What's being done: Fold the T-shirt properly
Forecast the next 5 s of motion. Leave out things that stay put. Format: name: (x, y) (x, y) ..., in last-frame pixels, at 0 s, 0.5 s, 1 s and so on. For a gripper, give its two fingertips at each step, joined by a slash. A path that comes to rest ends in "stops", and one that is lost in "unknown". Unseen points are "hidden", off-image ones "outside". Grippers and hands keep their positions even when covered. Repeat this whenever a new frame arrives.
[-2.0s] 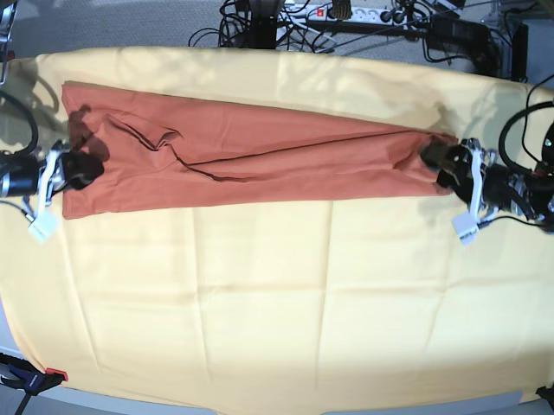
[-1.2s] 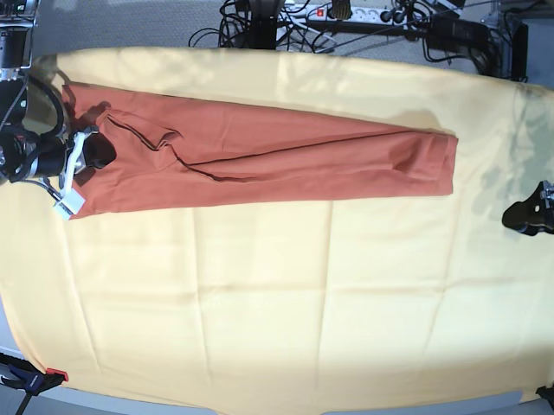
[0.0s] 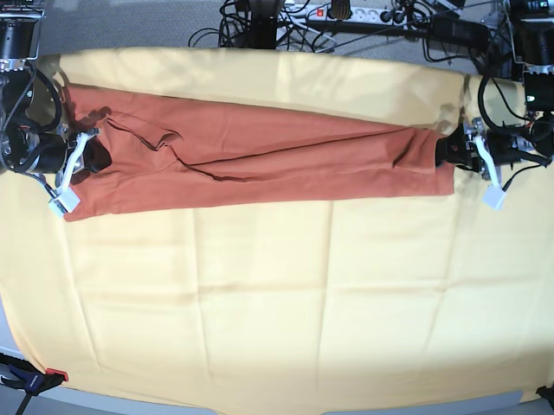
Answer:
red T-shirt: (238, 156) (236, 159) (222, 158) (205, 156) (191, 155) stops
robot's left gripper: (429, 163)/(421, 158) (429, 183)/(428, 182) (408, 191)/(407, 189) (329, 181)/(328, 179) (270, 171)/(267, 167) (277, 182)/(261, 161) (305, 170)/(304, 170) (389, 199)/(389, 199) (403, 198)/(403, 198) stops
robot's right gripper: (112, 166)/(111, 166) (112, 166)/(111, 166) (112, 166)/(111, 166) (113, 164)/(112, 165) (113, 164)/(112, 165) (115, 167)/(110, 170) (44, 236)/(31, 241) (77, 158)/(59, 161) (92, 159)/(73, 157) (89, 151)/(71, 147) (86, 147)/(69, 146)

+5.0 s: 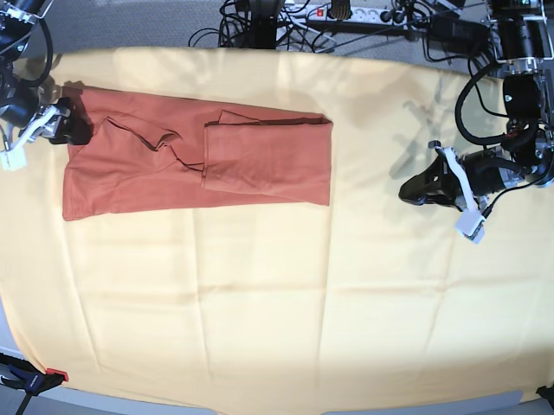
red T-shirt: (187, 155) (187, 155) (188, 155) (189, 155) (194, 157) (202, 160) (210, 163) (223, 162) (229, 161) stops
robot's left gripper: (403, 196)/(403, 196) (403, 195)/(403, 195) (403, 193)/(403, 193) (402, 194)/(402, 194) (418, 199)/(418, 198) (418, 196)/(418, 196) (418, 196)/(418, 196) (417, 197)/(416, 197) (417, 197)/(416, 197) (421, 195)/(421, 195) (421, 195)/(421, 195)
robot's right gripper: (86, 147)/(69, 146) (79, 150)/(60, 147) (127, 144)/(111, 145) (114, 152)/(113, 152) (73, 172)/(71, 172) (117, 176)/(116, 177) (216, 173)/(214, 175) (279, 151)/(277, 153) (310, 132)/(290, 167) (281, 130)/(259, 167) (231, 171)/(202, 208)

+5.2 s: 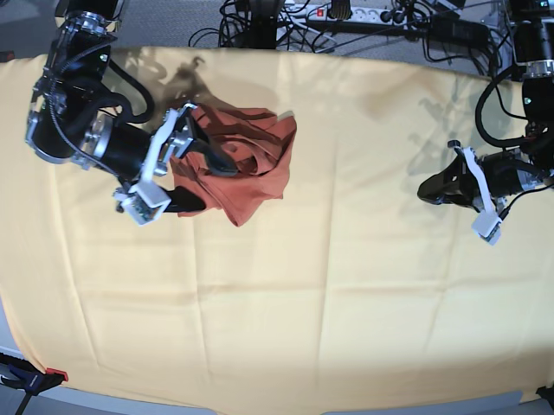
red T-shirt: (230, 161) (230, 161) (230, 161) (235, 161) (242, 156) (245, 152) stops
robot's left gripper: (421, 195)/(421, 195) (421, 195)/(421, 195) (421, 195)/(421, 195) (420, 196)/(420, 196) (420, 196)/(420, 196) (421, 195)/(420, 195) (420, 195)/(420, 195) (420, 196)/(419, 195) (414, 199)/(413, 199) (348, 134)/(348, 133) (300, 95)/(300, 85)
robot's right gripper: (235, 174)/(207, 209) (238, 184)/(217, 206) (248, 182)/(237, 196) (294, 197)/(292, 199) (328, 197)/(301, 239) (287, 195)/(257, 232) (270, 80)/(253, 122) (243, 101)/(224, 133) (257, 110)/(256, 111) (247, 123)/(225, 160) (181, 171)/(151, 199)

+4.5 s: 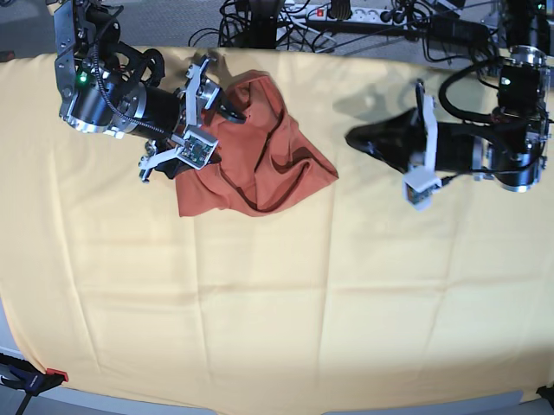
robot's left gripper: (348, 134)/(348, 133) (300, 95)/(300, 85) (268, 118)/(267, 85) (275, 109)/(275, 108) (319, 132)/(319, 131) (341, 121)/(341, 119) (358, 176)/(349, 137) (381, 200)/(367, 164) (335, 185)/(329, 148) (323, 199)/(318, 181) (334, 225)/(334, 223)
robot's right gripper: (247, 123)/(225, 160) (181, 171)/(151, 199) (181, 159)/(151, 187) stops

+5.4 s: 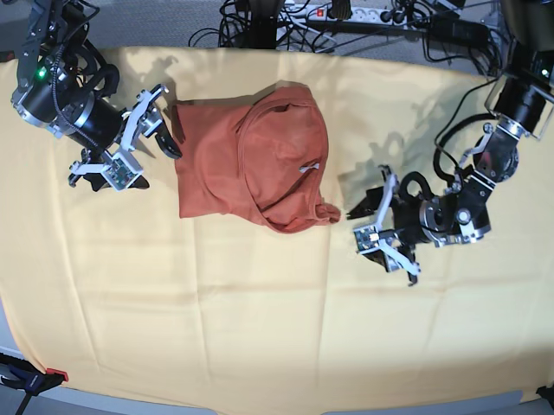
red T-shirt: (255, 158) (255, 158) (255, 158) (255, 151) (255, 158) (259, 176) (267, 198) (268, 198) (272, 195) (278, 183) (279, 180)
robot's left gripper: (361, 252)/(354, 222) (332, 227)/(332, 227) (292, 150)/(292, 149) (279, 90)/(279, 90) (282, 101)/(282, 100) (305, 169)/(305, 169) (344, 233)/(344, 233) (333, 223)/(333, 222) (331, 188)/(331, 187) (332, 191)/(331, 190) (353, 243)/(353, 243)
robot's right gripper: (186, 158)/(156, 187) (178, 205)/(176, 207) (207, 234)/(206, 235) (210, 216)/(209, 217) (200, 195)/(199, 196) (208, 150)/(207, 151) (196, 160)/(195, 162) (186, 217)/(185, 218) (220, 190)/(219, 191) (235, 113)/(234, 114) (178, 164)/(177, 165)

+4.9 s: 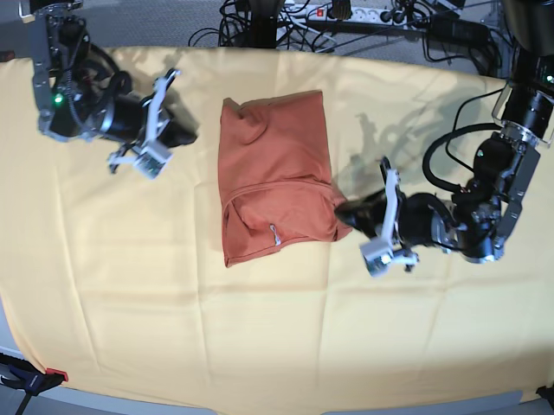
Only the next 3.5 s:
robot's left gripper: (340, 212)/(340, 211) (399, 241)/(399, 241) (409, 178)/(409, 177) (405, 90)/(405, 90) outside outside outside outside
robot's right gripper: (201, 140)/(200, 142) (164, 176)/(163, 177) (140, 167)/(139, 168) (71, 97)/(69, 98) outside outside outside outside

